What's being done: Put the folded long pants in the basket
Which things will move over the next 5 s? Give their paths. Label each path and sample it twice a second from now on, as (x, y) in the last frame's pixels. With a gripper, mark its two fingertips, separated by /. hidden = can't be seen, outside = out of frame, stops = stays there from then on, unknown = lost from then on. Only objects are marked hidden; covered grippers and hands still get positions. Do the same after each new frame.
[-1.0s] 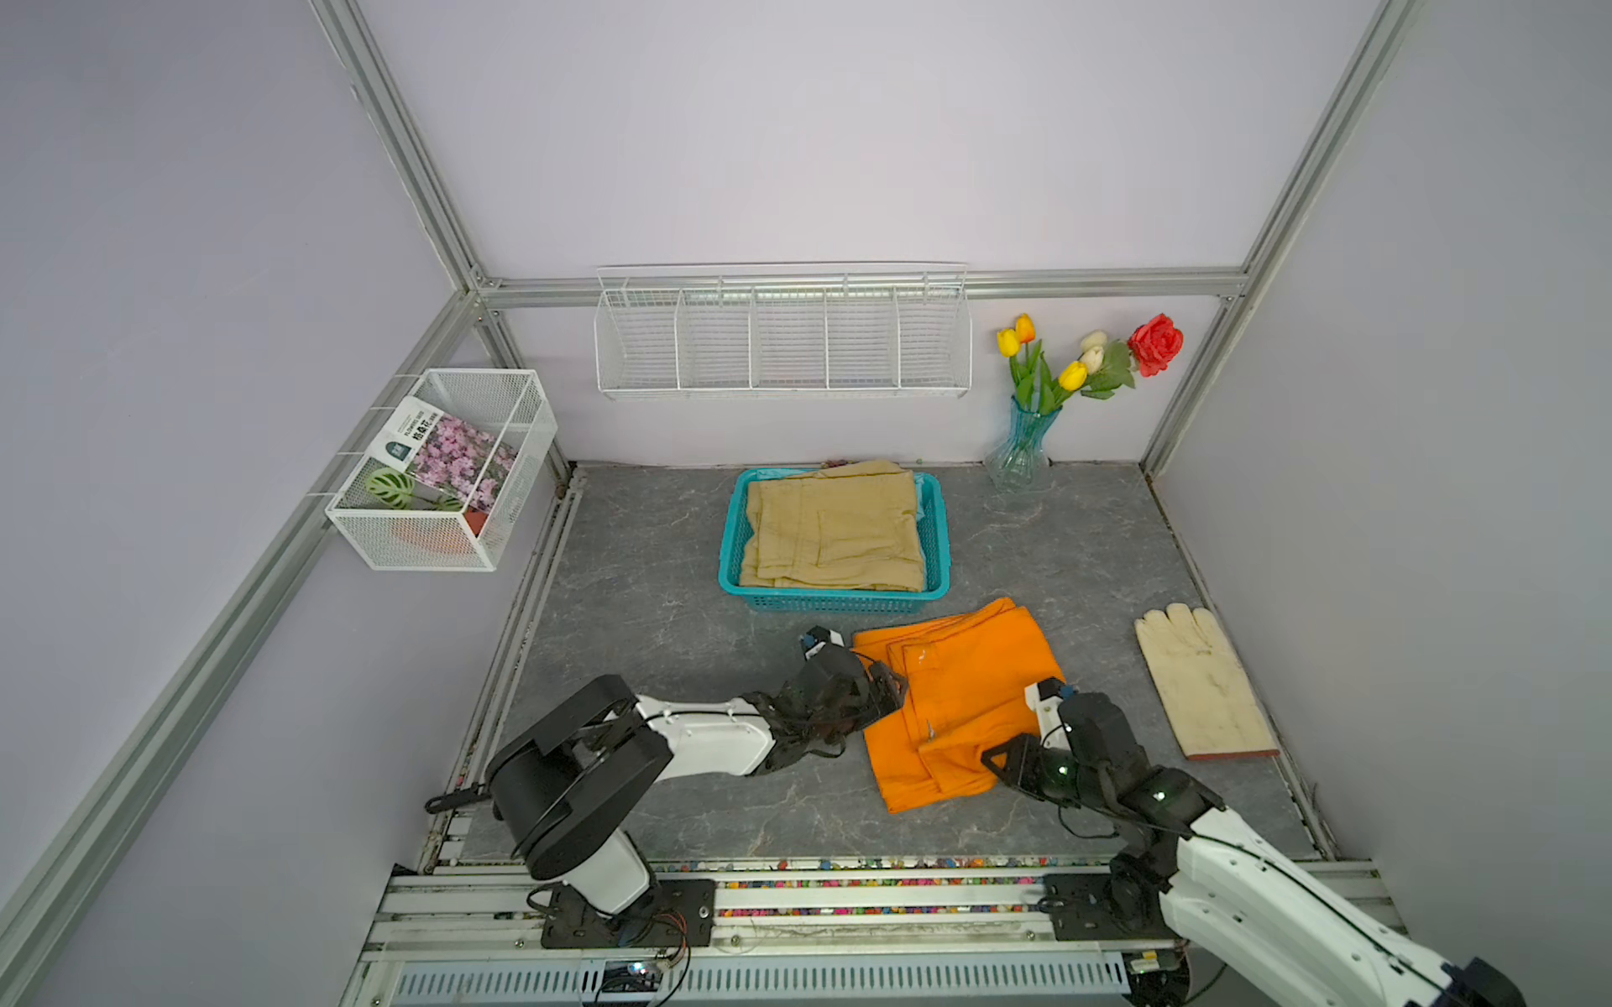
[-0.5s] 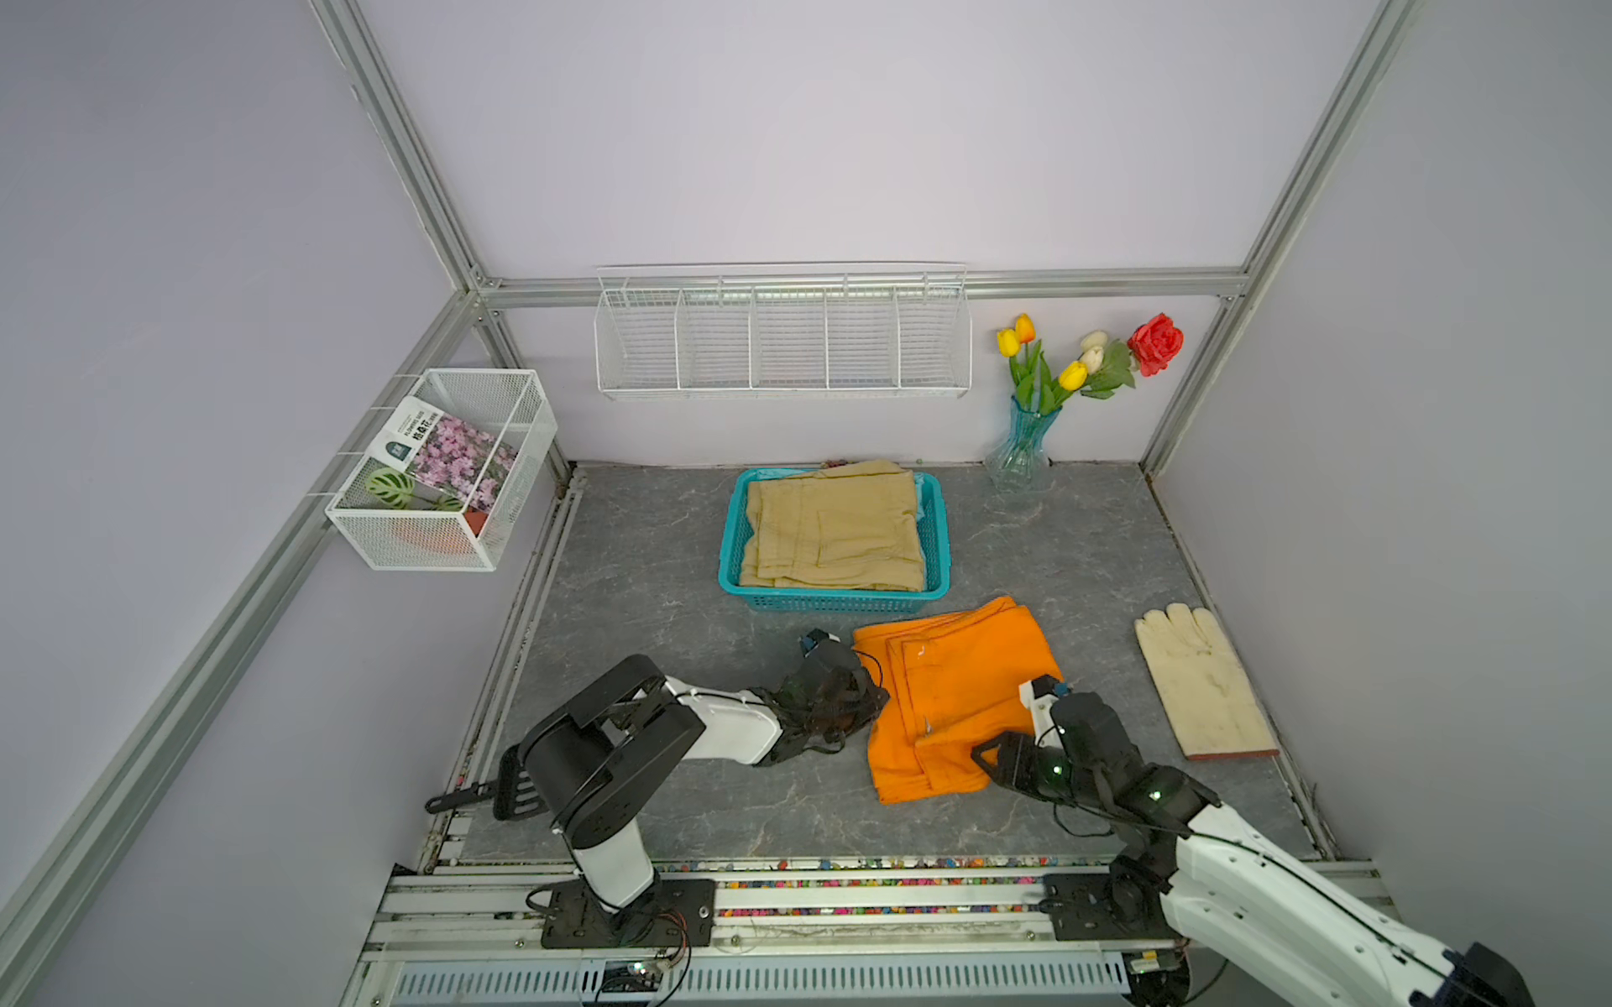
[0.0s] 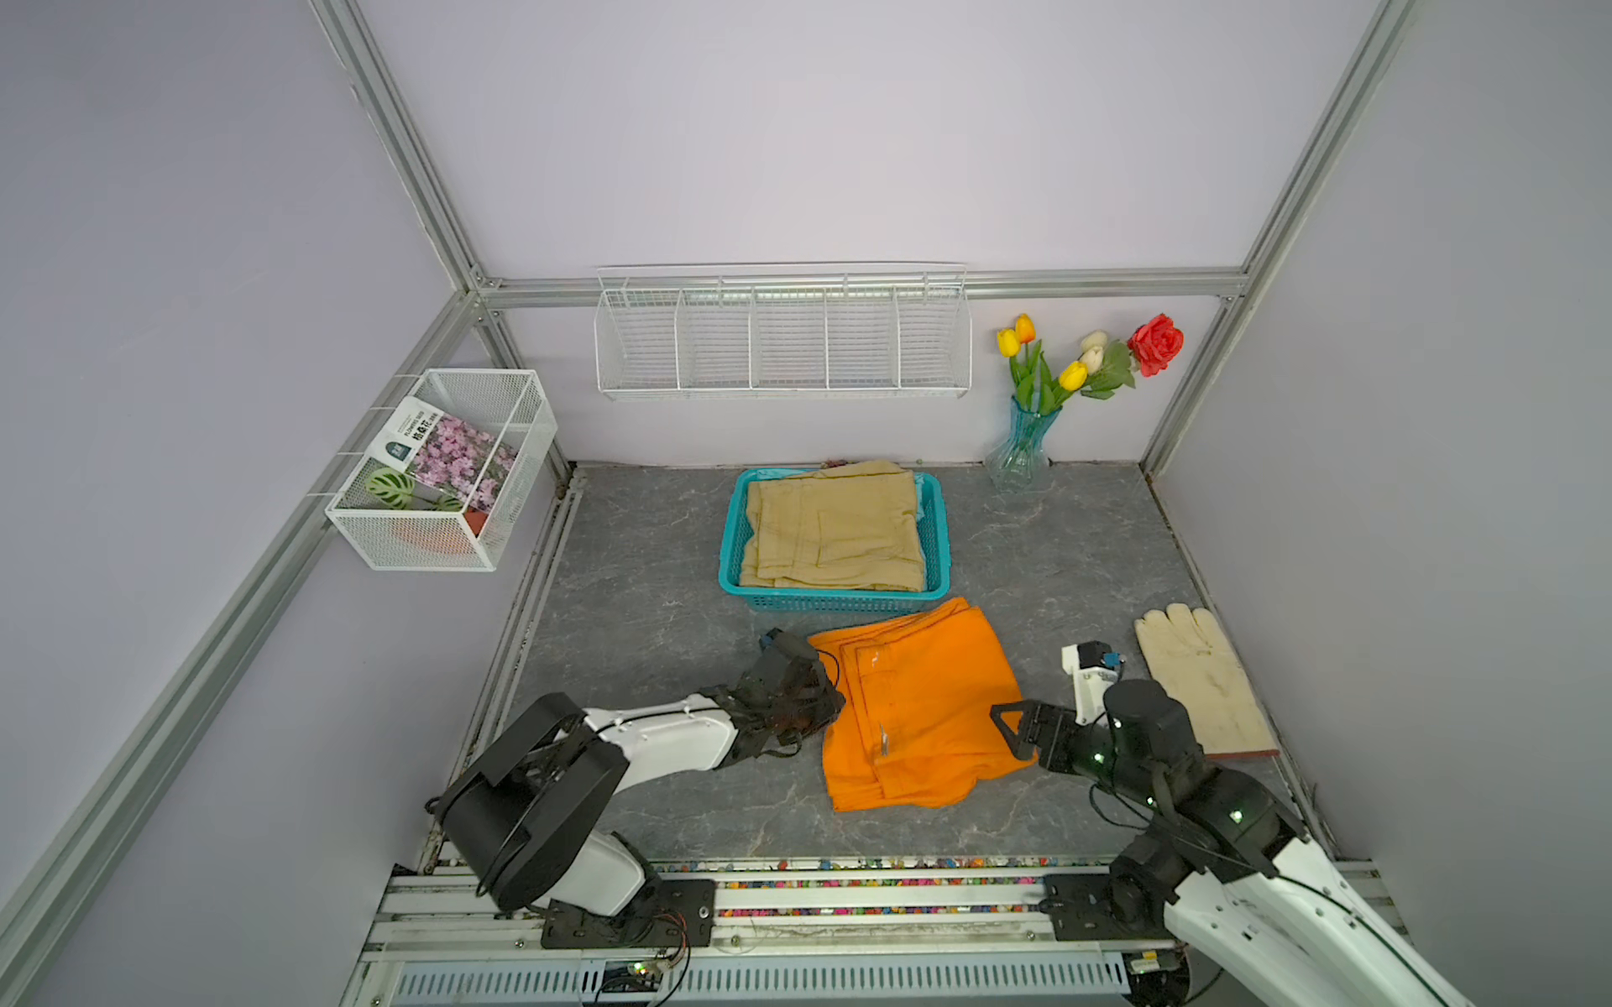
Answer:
folded orange pants: (919, 707) (901, 718) (889, 724) (882, 702) (856, 589) (829, 501) (840, 511) (843, 518) stops
robot's left gripper: (836, 704)/(840, 701) (812, 715)/(817, 713) (802, 716)/(808, 714) (804, 696)/(810, 694) (775, 563)/(780, 560) (767, 463)/(771, 459) (772, 477)/(776, 473) (770, 510)/(775, 505) (702, 504)/(749, 467) (599, 672)/(657, 634) (580, 630)/(643, 603)
robot's right gripper: (992, 711)/(1037, 719) (970, 698)/(1025, 718) (954, 687)/(962, 690) (956, 679)/(961, 680) (936, 558)/(941, 560) (906, 474)/(910, 476) (918, 494)/(922, 497) (920, 517)/(924, 519) (944, 497)/(979, 510) (1052, 604)/(1112, 609) (1066, 602)/(1122, 609)

